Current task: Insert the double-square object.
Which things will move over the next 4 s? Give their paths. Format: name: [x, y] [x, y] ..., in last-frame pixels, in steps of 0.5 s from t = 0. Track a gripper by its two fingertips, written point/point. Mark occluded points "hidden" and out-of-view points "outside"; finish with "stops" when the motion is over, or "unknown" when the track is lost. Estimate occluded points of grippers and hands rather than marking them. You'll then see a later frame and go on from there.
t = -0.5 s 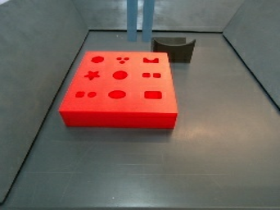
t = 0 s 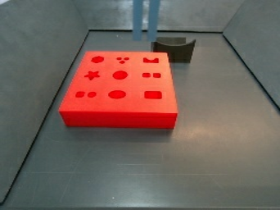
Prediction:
blue double-square peg: [146, 13] [149, 18] [152, 23] [155, 28] [154, 32] [154, 35] [154, 38] [154, 42] [152, 57]
gripper: outside outside [173, 1]/[153, 1] [166, 15]/[146, 14] [166, 19]/[146, 19] [164, 26]/[145, 26] [164, 26]/[145, 25] [163, 29]/[145, 29] [160, 46]/[143, 46]

